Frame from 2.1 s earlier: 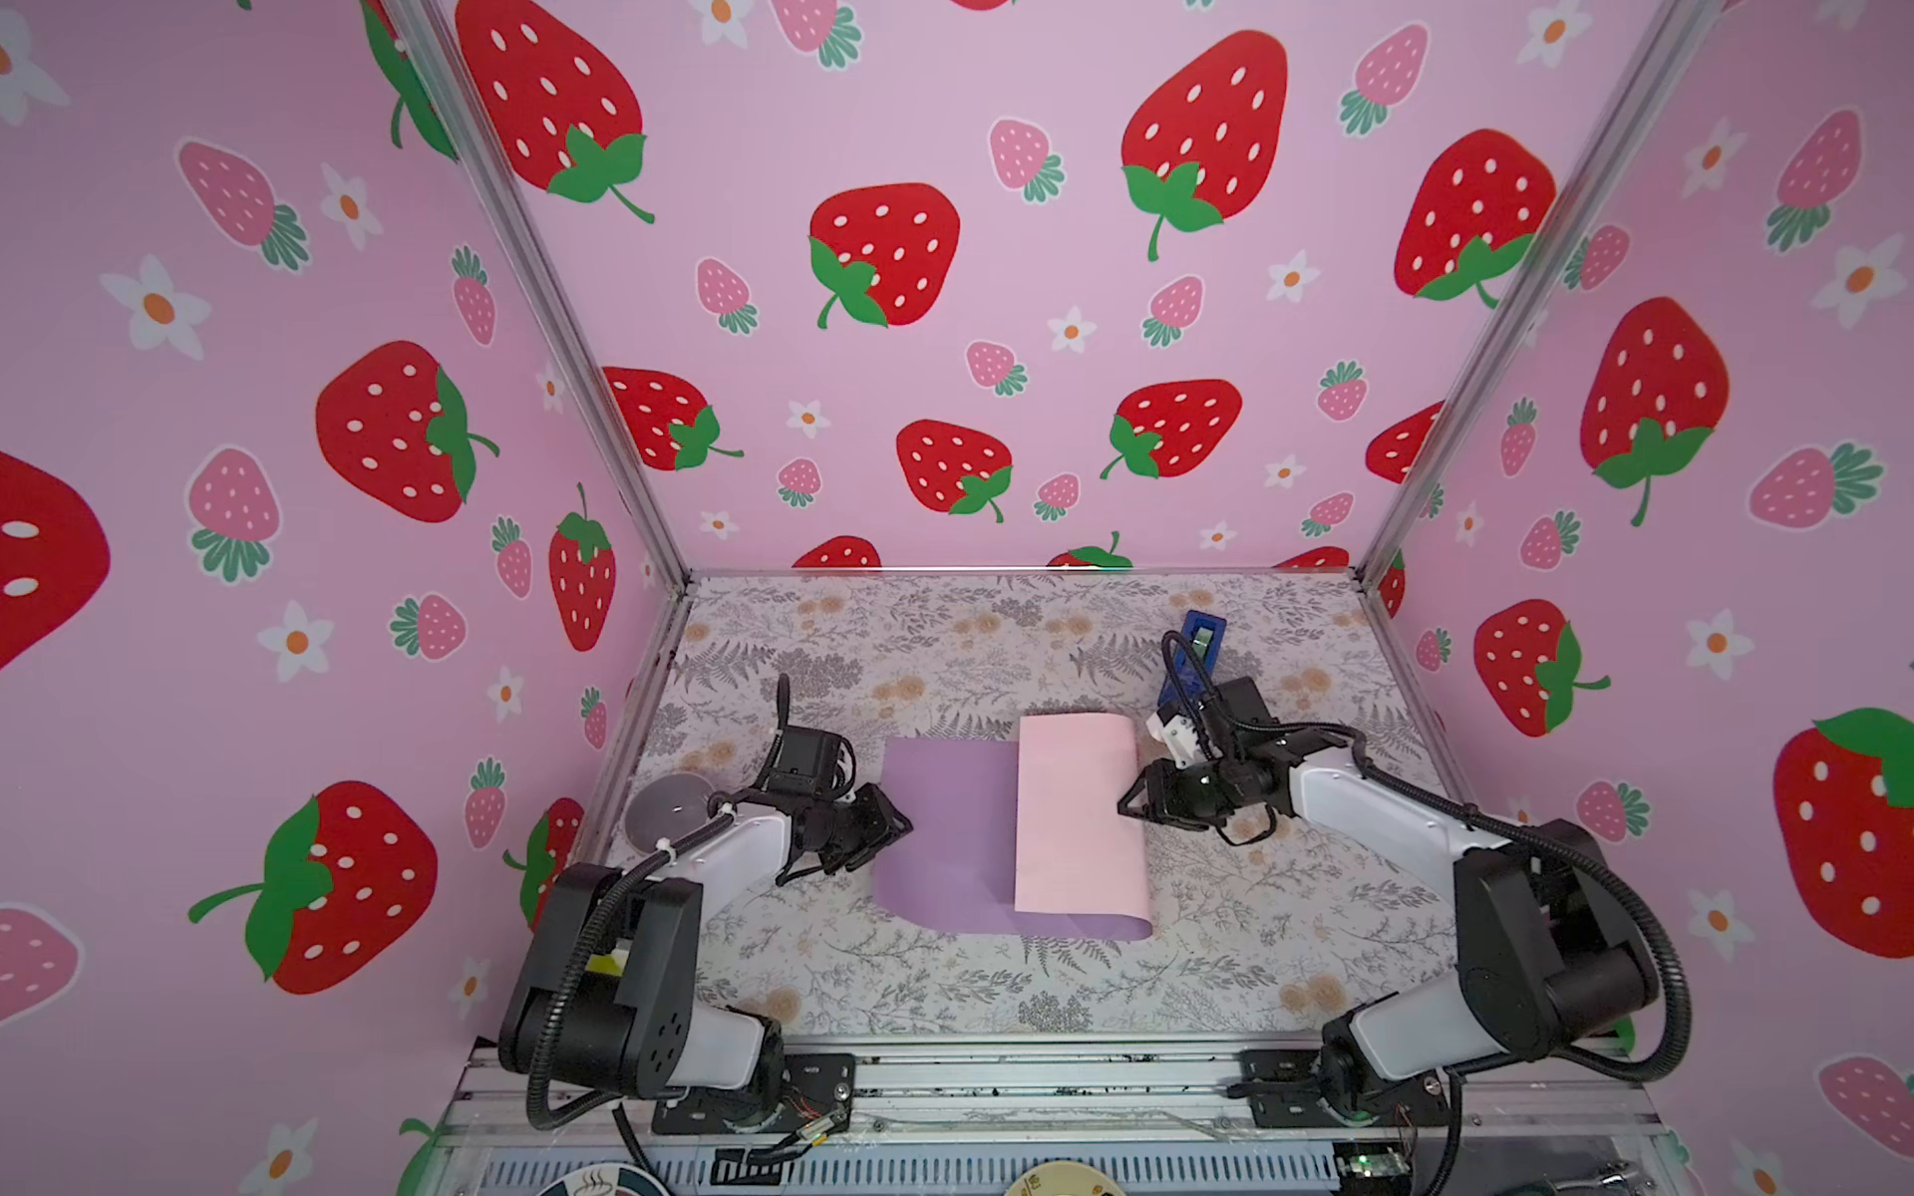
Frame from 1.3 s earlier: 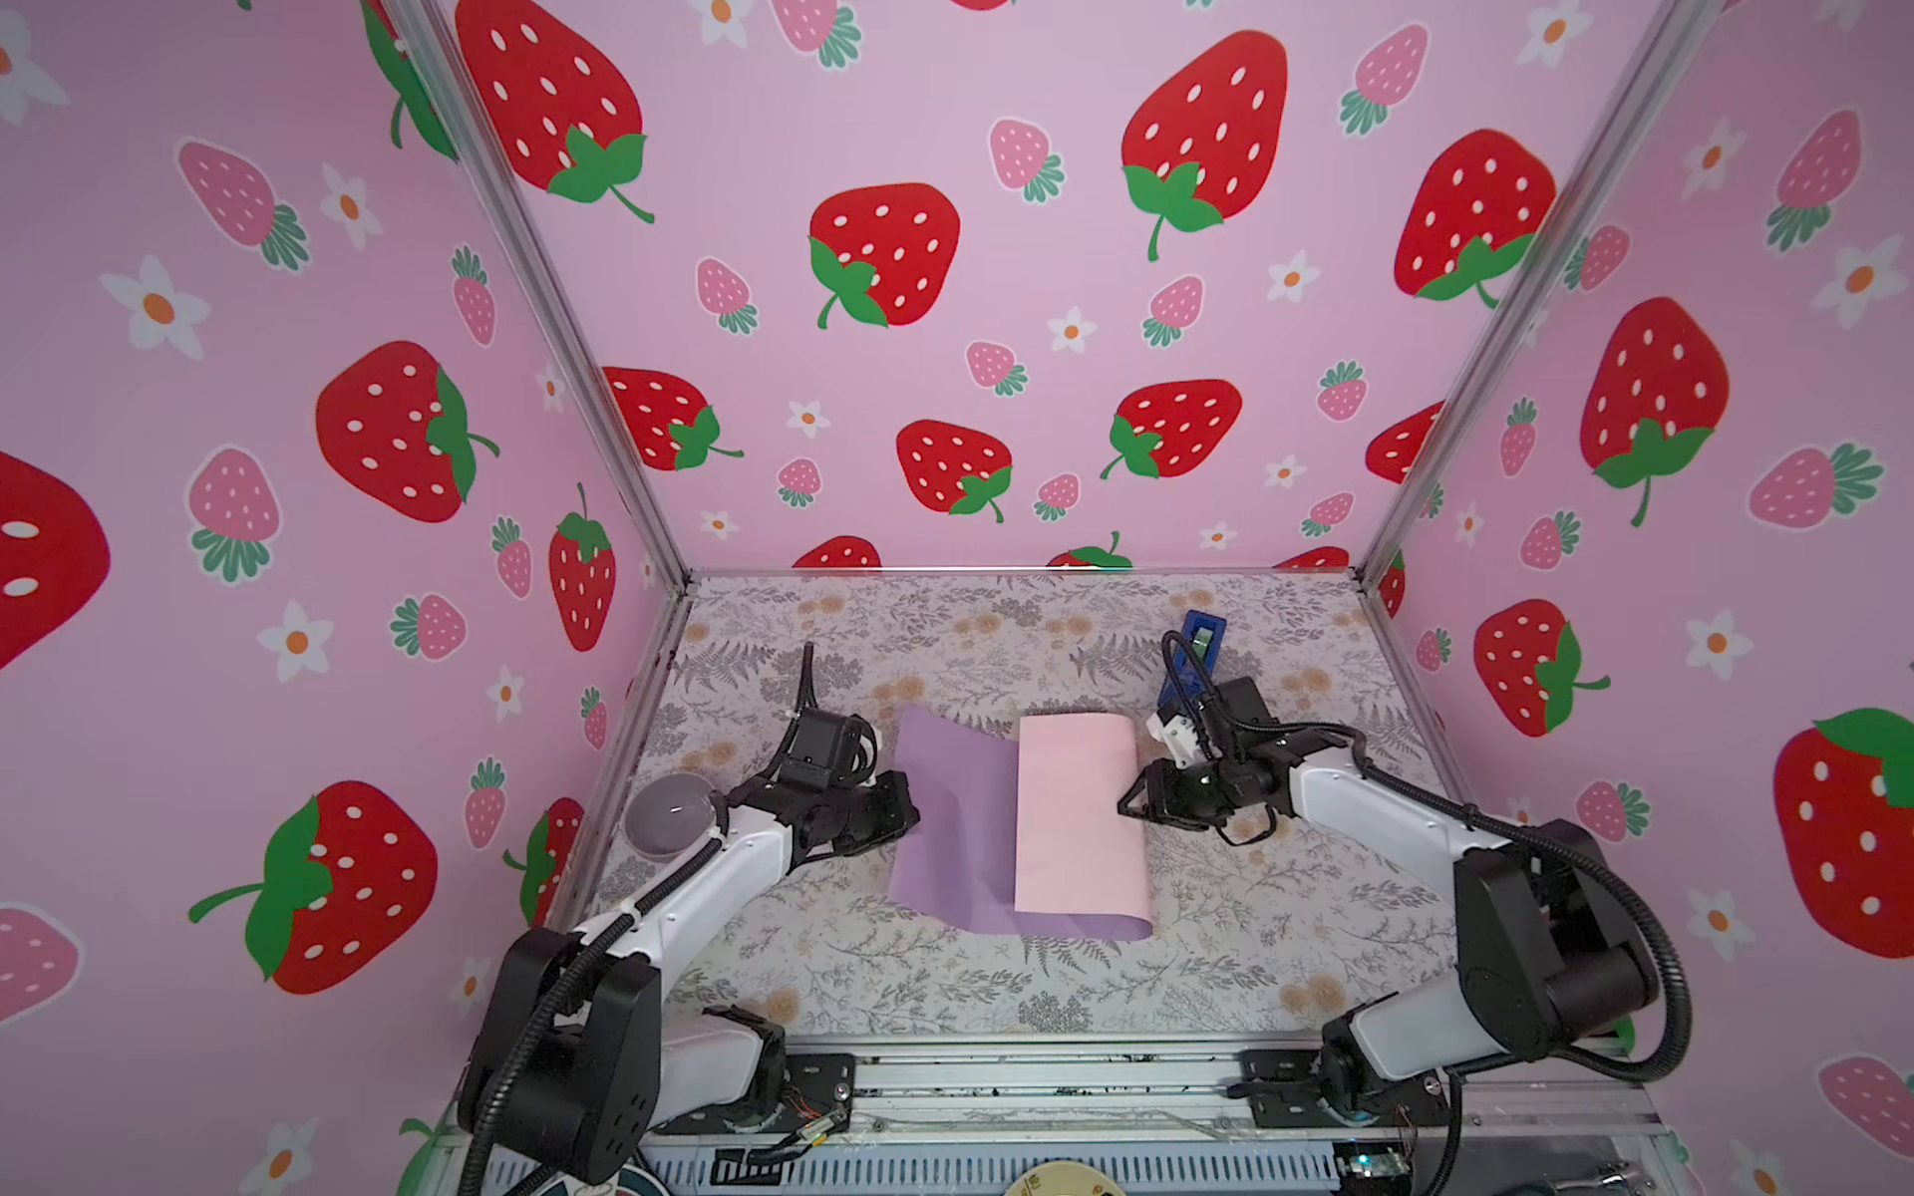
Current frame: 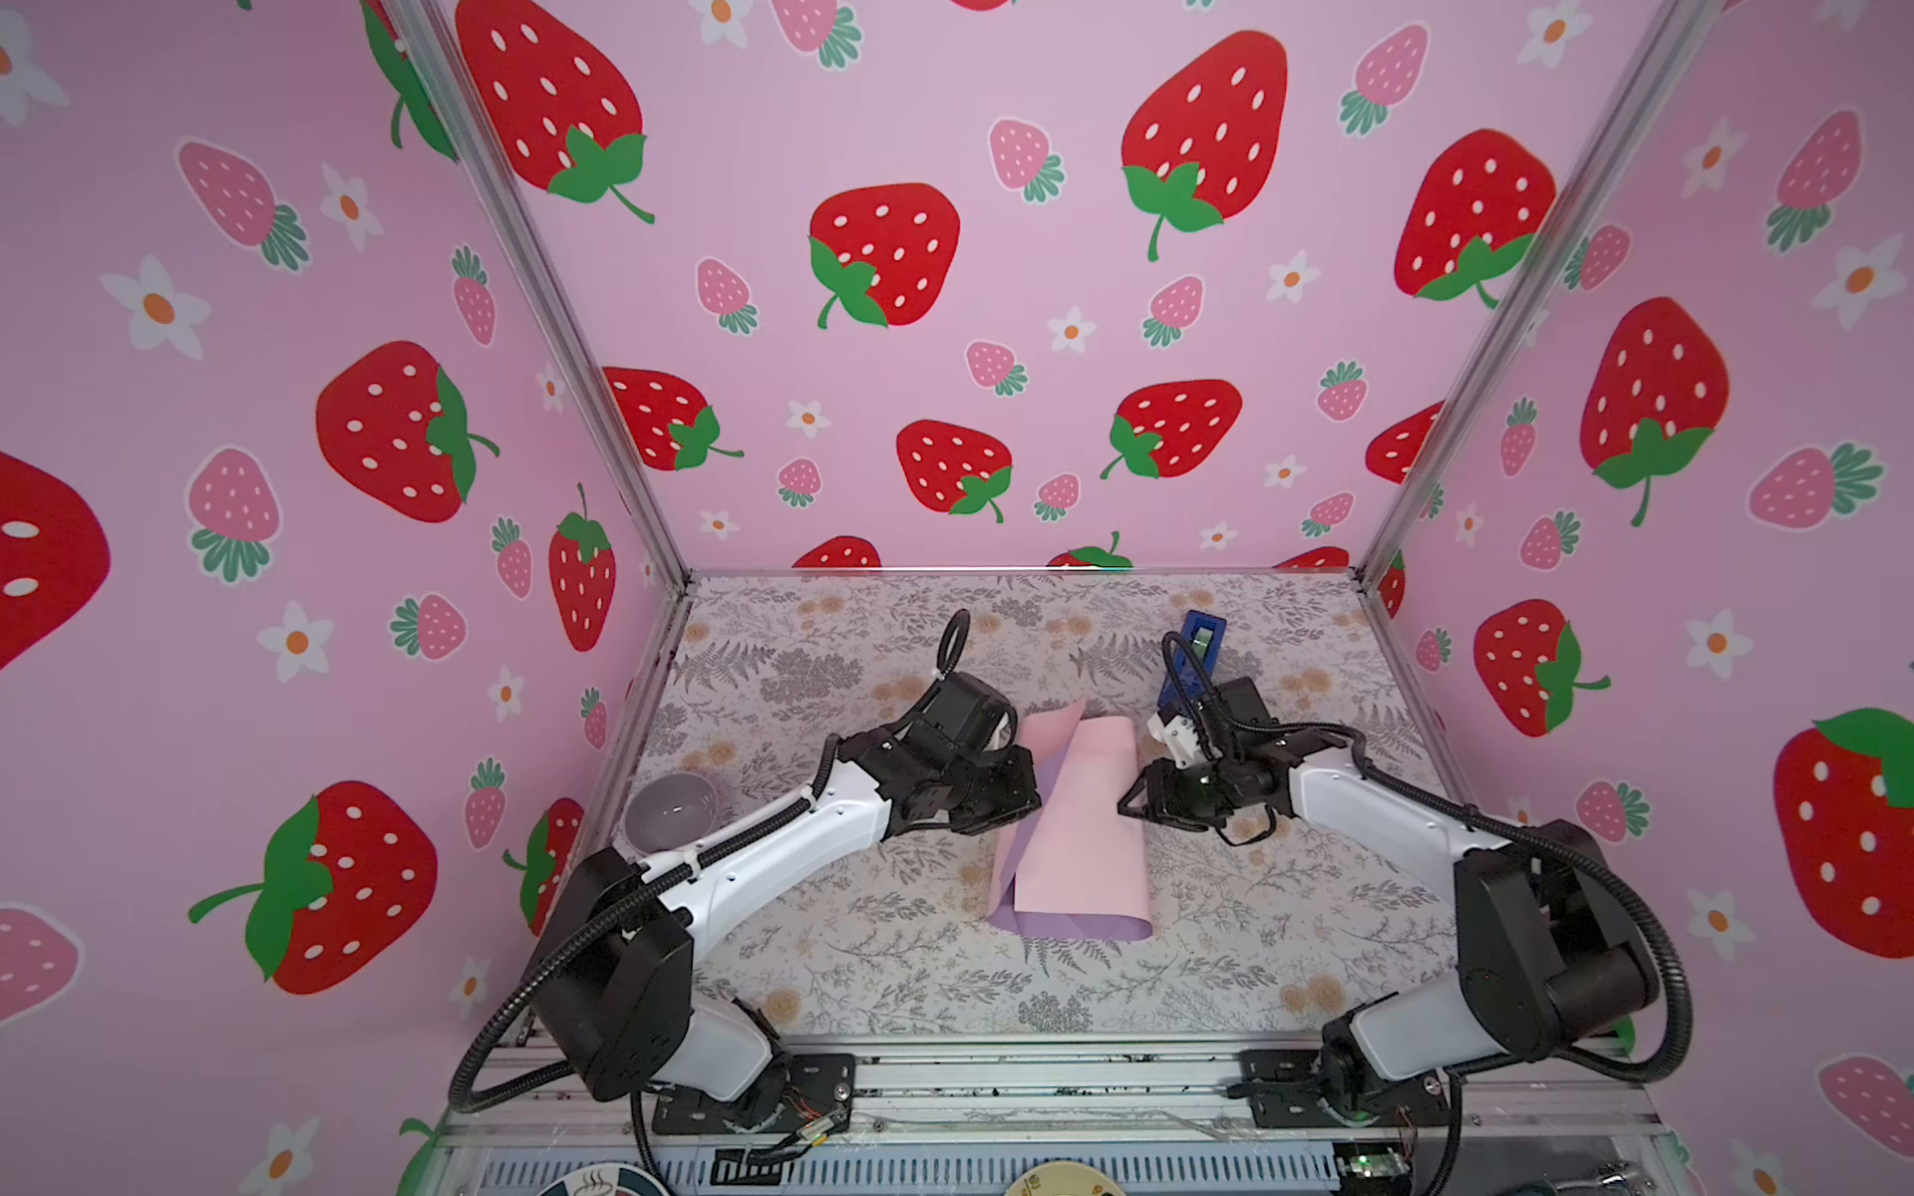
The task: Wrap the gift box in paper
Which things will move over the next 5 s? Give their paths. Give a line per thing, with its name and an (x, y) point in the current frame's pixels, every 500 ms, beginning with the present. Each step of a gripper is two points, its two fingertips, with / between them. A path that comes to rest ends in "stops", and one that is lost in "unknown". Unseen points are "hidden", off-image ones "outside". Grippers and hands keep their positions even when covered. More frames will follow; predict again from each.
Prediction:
robot's left gripper: (1039, 800)/(1039, 800) (1065, 804)/(1065, 804) (1101, 815)/(1101, 814) (1103, 823)/(1104, 823) (1095, 800)/(1095, 800) (1105, 813)/(1106, 813) (1110, 827)/(1115, 826) (1115, 834)/(1128, 830) (1115, 834)/(1130, 829) (1081, 821)/(1104, 816) (1013, 820)/(1046, 810)

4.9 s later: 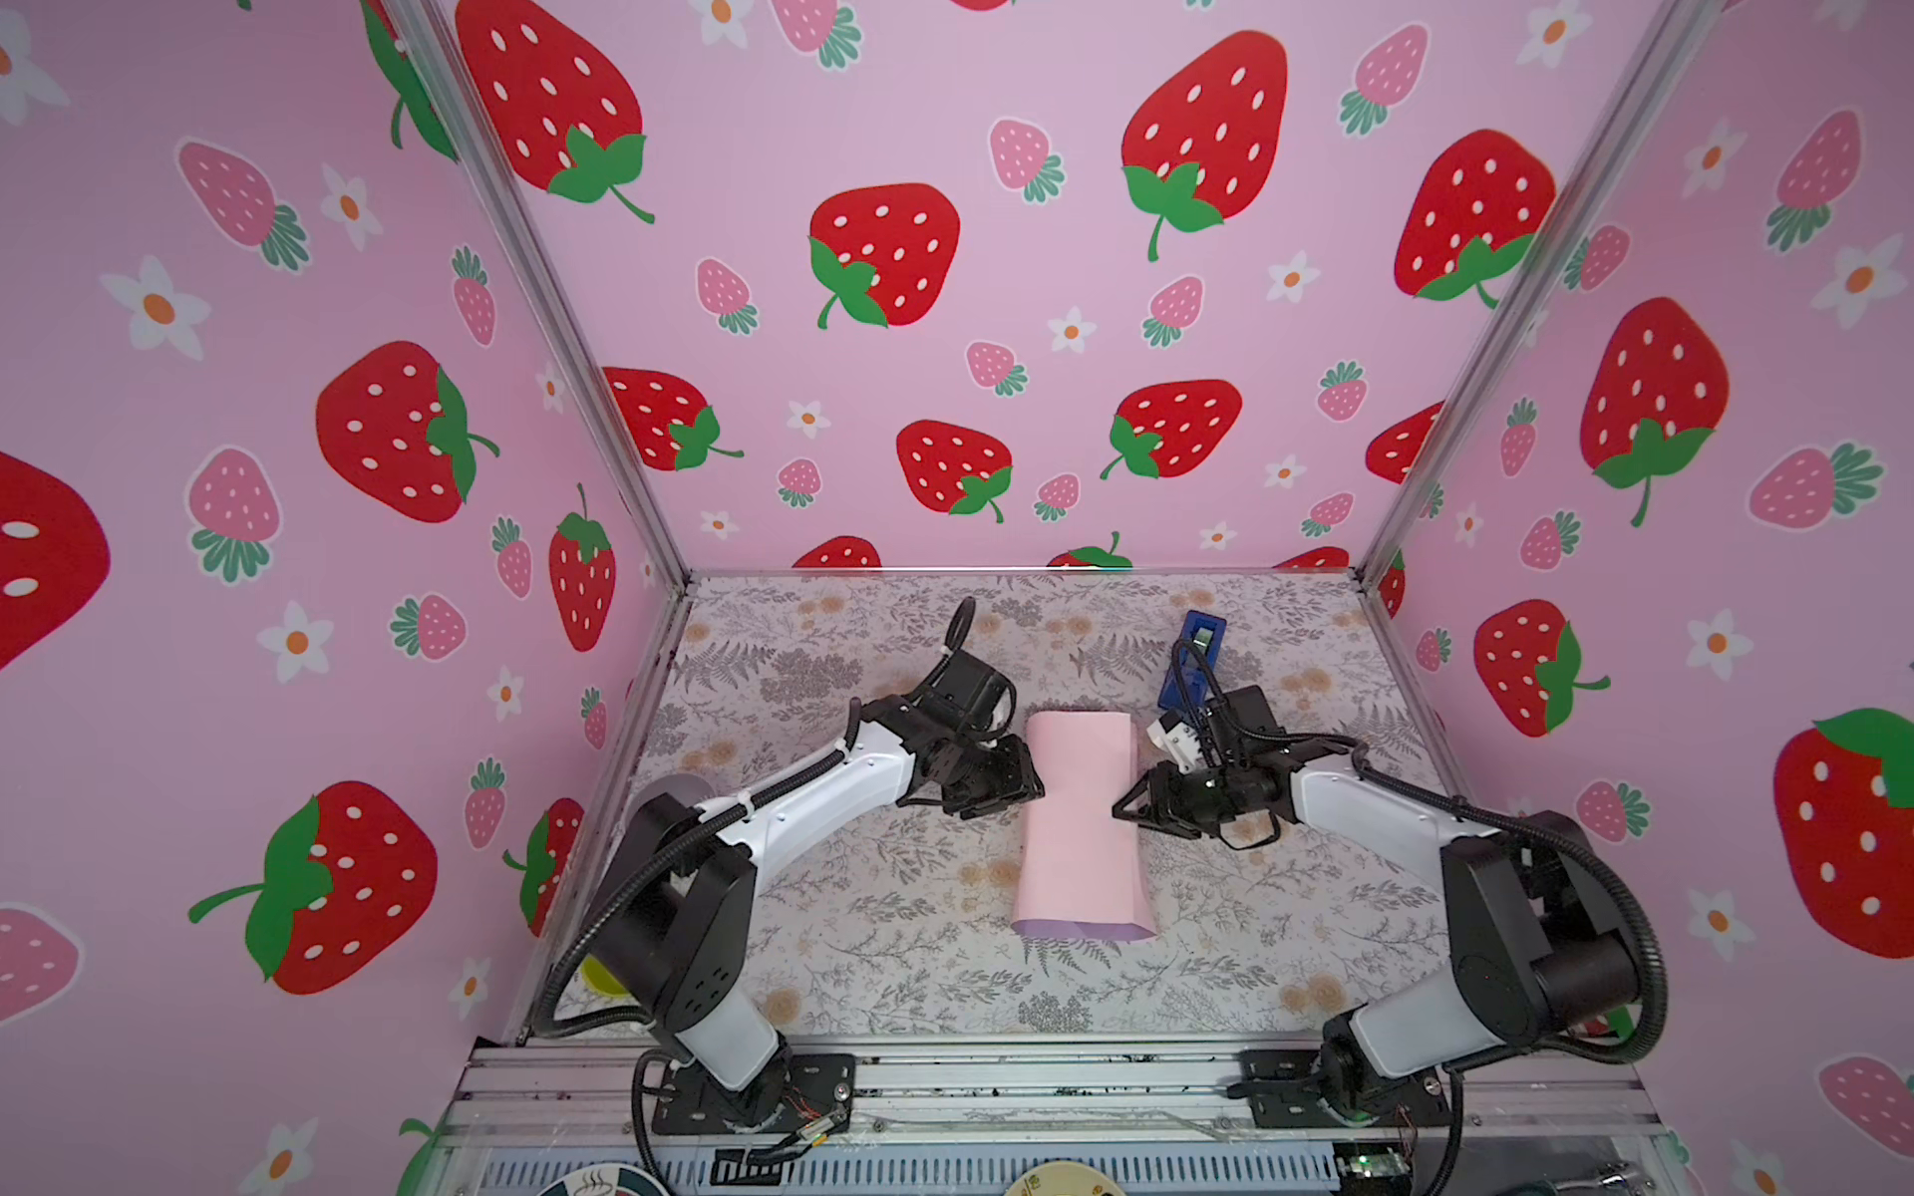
pink and purple wrapping paper with gift box: (1083, 828) (1044, 837) (1028, 839) (1012, 841) (996, 843) stops
robot's left gripper: (1010, 800)/(1044, 790) (991, 827)/(1023, 817) (951, 795)/(983, 789) (989, 812)/(1002, 809) (1002, 843)/(1008, 841) stops
robot's right gripper: (1114, 814)/(1130, 823) (1077, 827)/(1089, 837) (1033, 834)/(1046, 847) (1034, 833)/(1046, 845) (1035, 832)/(1048, 844) (1100, 730)/(1117, 744) (1190, 667)/(1200, 679) (1197, 660)/(1204, 672) (1182, 662)/(1184, 669) (1185, 663)/(1185, 663) (1174, 701)/(1174, 701)

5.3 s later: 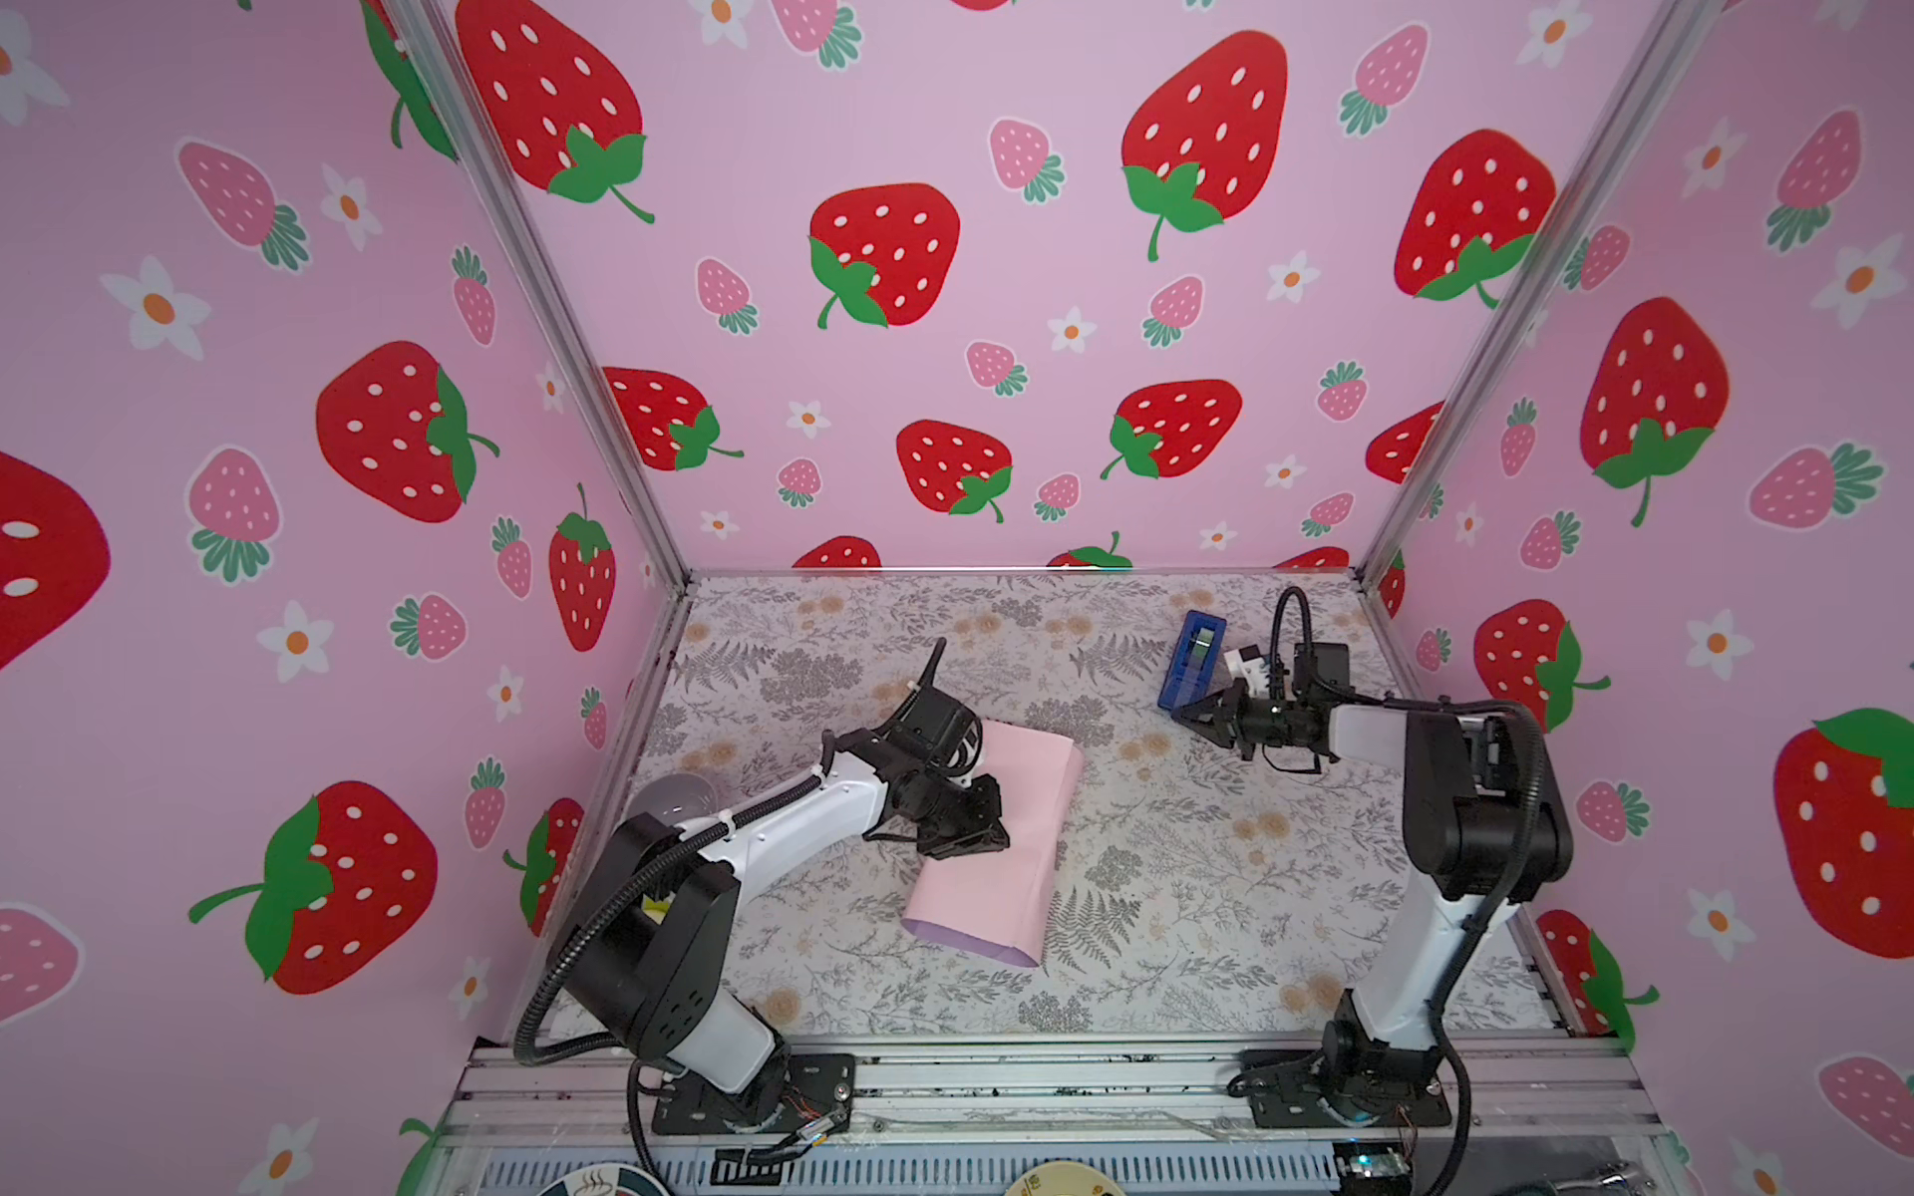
robot's right gripper: (1169, 715)/(1169, 716) (1182, 732)/(1182, 732) (1187, 755)/(1188, 756) (1130, 745)/(1130, 745) (1033, 831)/(1033, 831) (1036, 850)/(1037, 850) (1036, 849)/(1042, 850) stops

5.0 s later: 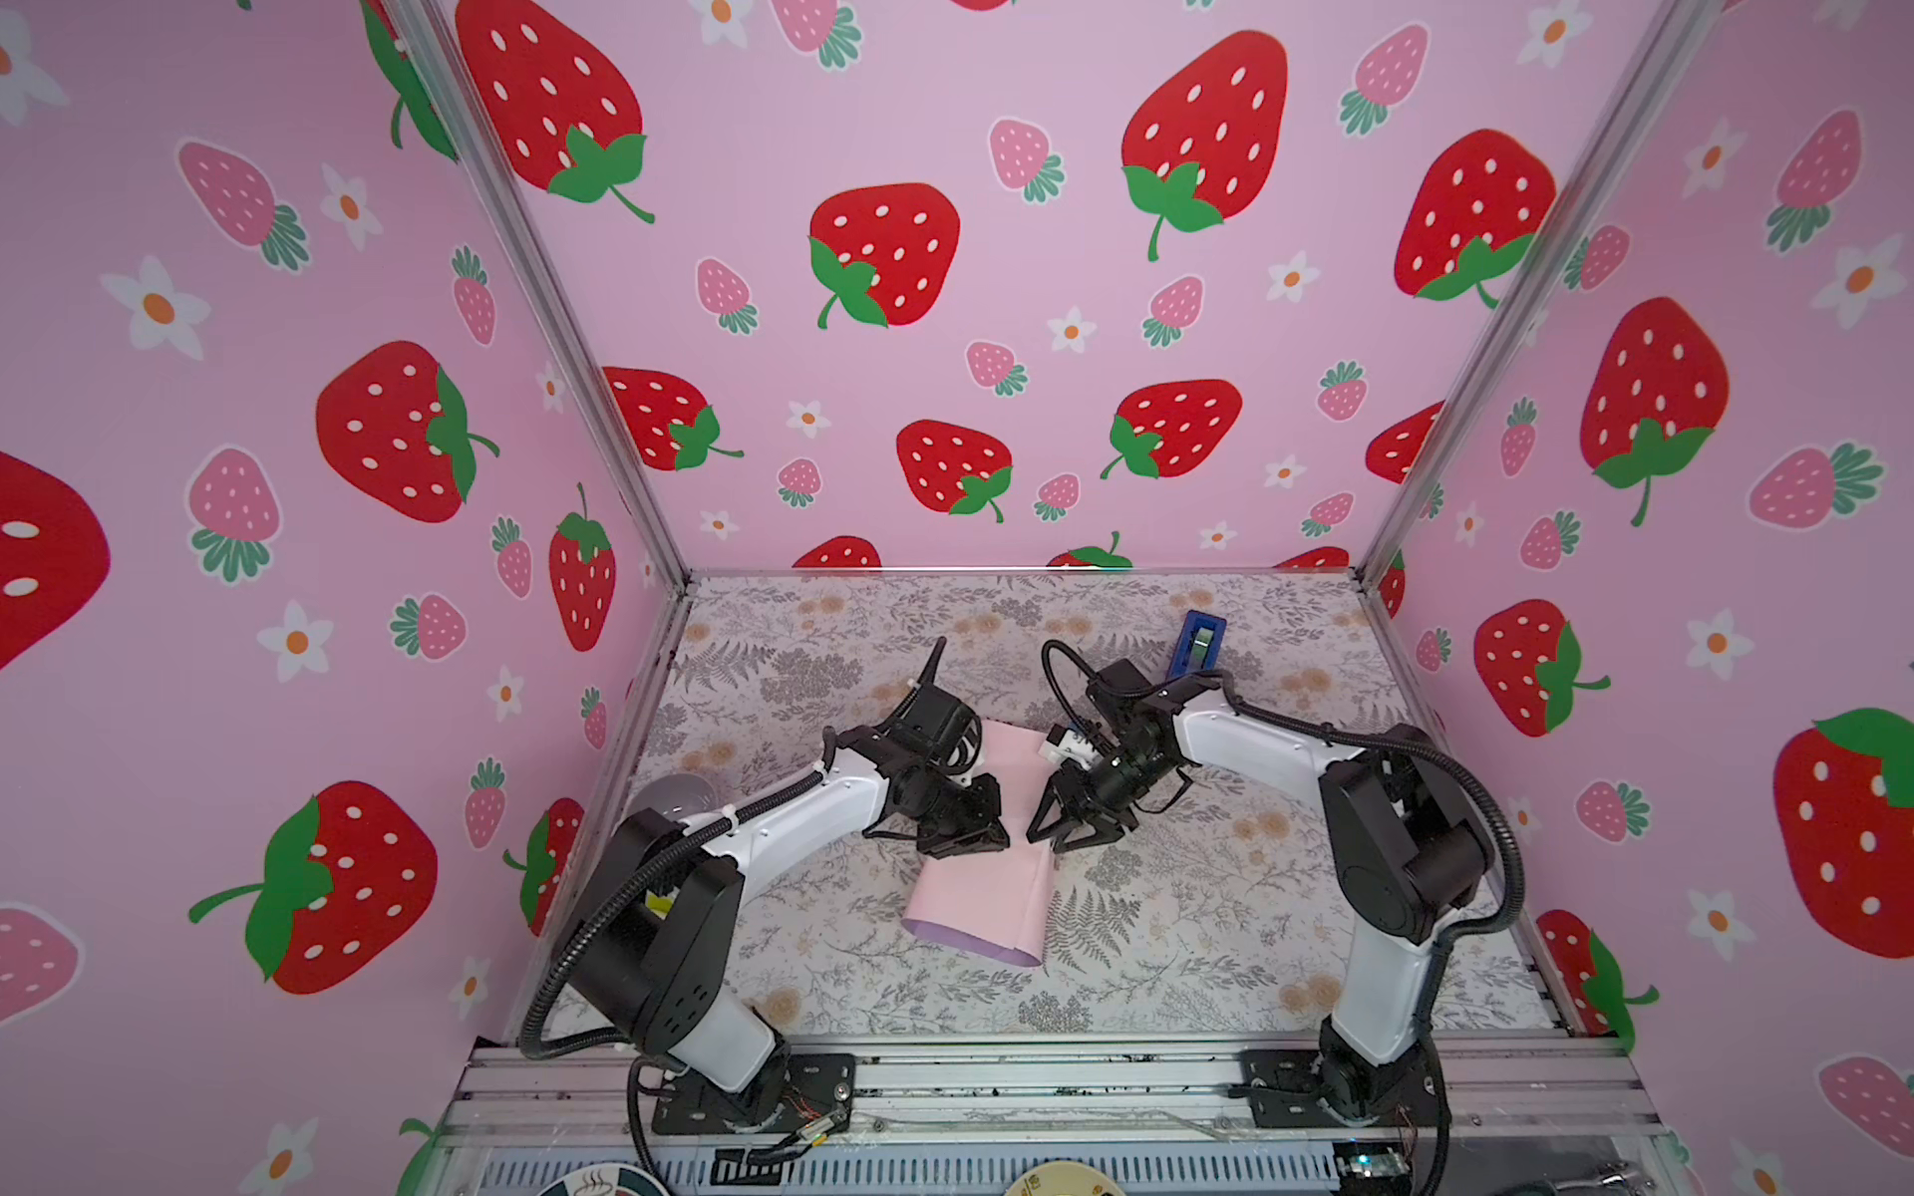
robot's left gripper: (1004, 844)/(1009, 843) (1004, 844)/(1008, 843) (1004, 844)/(1008, 843) (1004, 844)/(1009, 843) (997, 813)/(999, 813) (1030, 815)/(1031, 815) stops
robot's right gripper: (1029, 837)/(1053, 849) (1028, 832)/(1058, 847) (1016, 798)/(1038, 813) (1014, 840)/(1037, 856) (1015, 842)/(1037, 856) (1016, 842)/(1038, 856) (1034, 848)/(1062, 863) (1047, 835)/(1049, 837) (1034, 837)/(1034, 837) (1079, 893)/(1079, 893) (1054, 859)/(1054, 859)

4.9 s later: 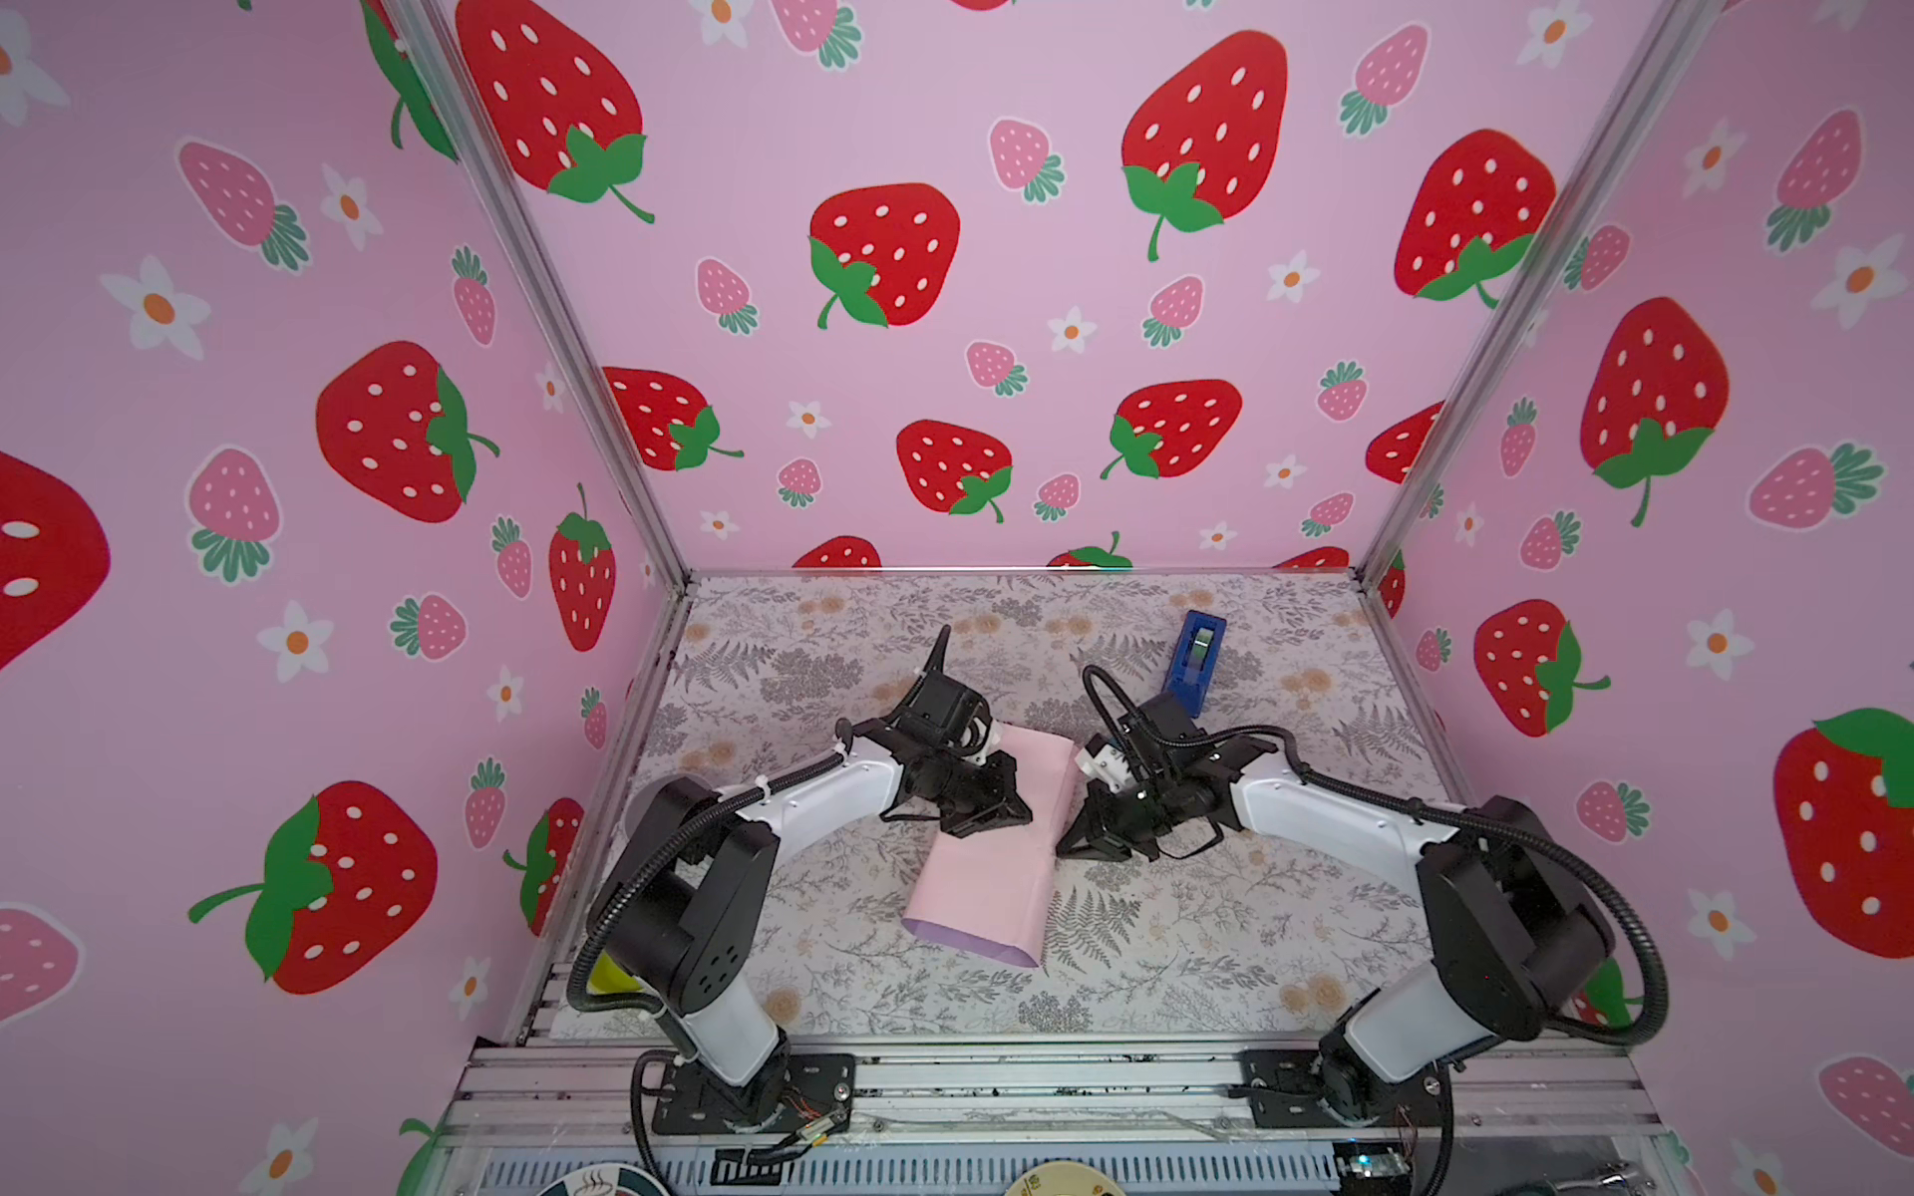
pink and purple wrapping paper with gift box: (996, 843) (996, 843) (996, 843) (996, 843) (996, 843) (1000, 838) (1008, 829) (1032, 795) (1039, 777) stops
robot's left gripper: (1028, 820)/(1028, 820) (1028, 820)/(1028, 820) (1027, 820)/(1027, 820) (1028, 817)/(1028, 817) (983, 758)/(1010, 753) (926, 826)/(963, 815) (945, 814)/(979, 802) (985, 780)/(1017, 769) (975, 765)/(1012, 756) (950, 798)/(991, 793) (963, 812)/(1005, 808)
robot's right gripper: (1057, 854)/(1057, 854) (1049, 871)/(1049, 871) (1046, 865)/(1046, 865) (1055, 875)/(1055, 875) (1043, 809)/(1093, 832) (1015, 832)/(1055, 852) (1025, 821)/(1047, 831) (1059, 760)/(1079, 769) (1061, 761)/(1088, 772) (1063, 784)/(1111, 792) (1067, 813)/(1110, 820)

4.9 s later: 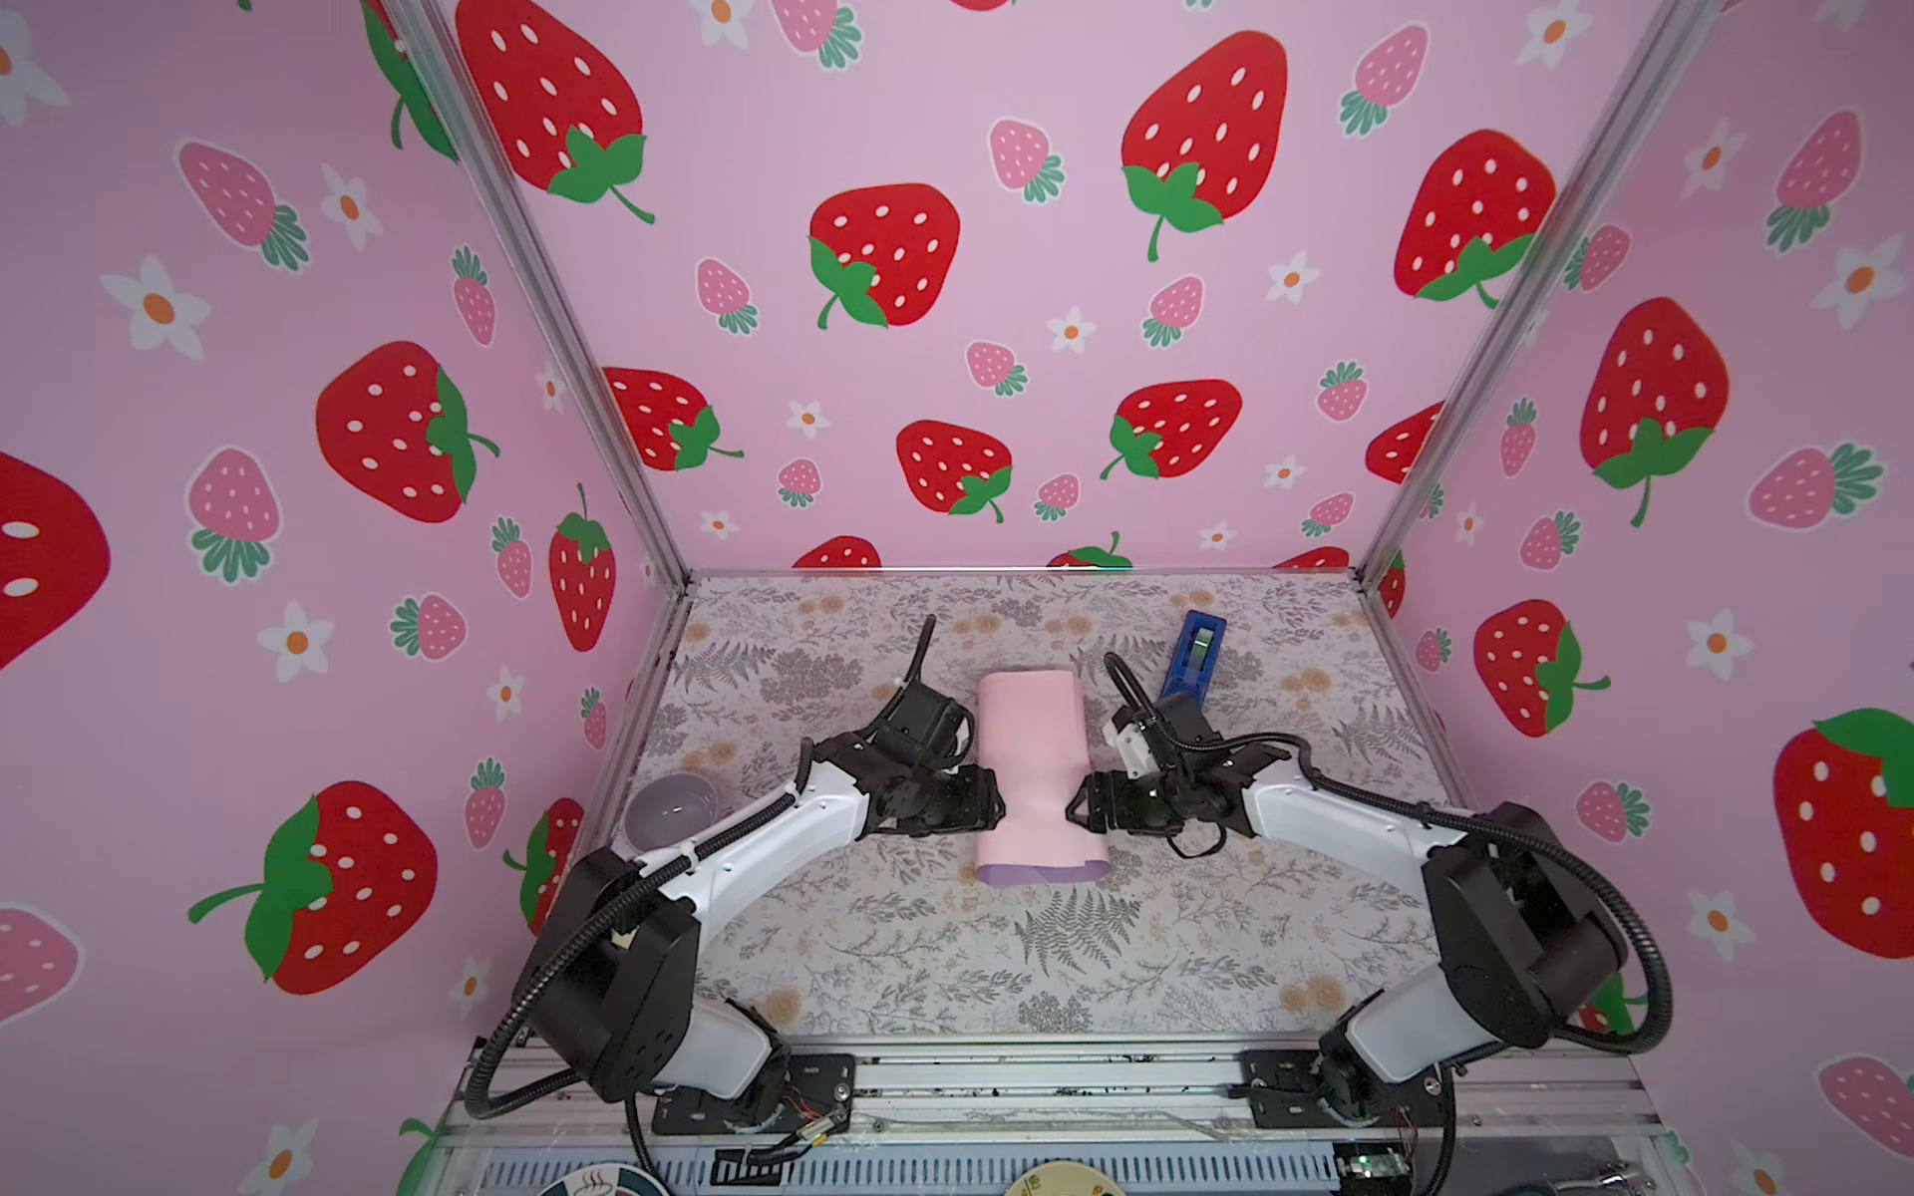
pink and purple wrapping paper with gift box: (1038, 777) (1035, 772) (1035, 767) (1034, 759) (1033, 752) stops
robot's right gripper: (1067, 812)/(1112, 820) (1068, 815)/(1108, 823) (1072, 820)/(1108, 827) (1066, 803)/(1099, 807) (1073, 794)/(1082, 796) (1074, 792)/(1079, 793) (1074, 793)/(1079, 793) (1066, 784)/(1090, 786) (1058, 784)/(1079, 786) stops

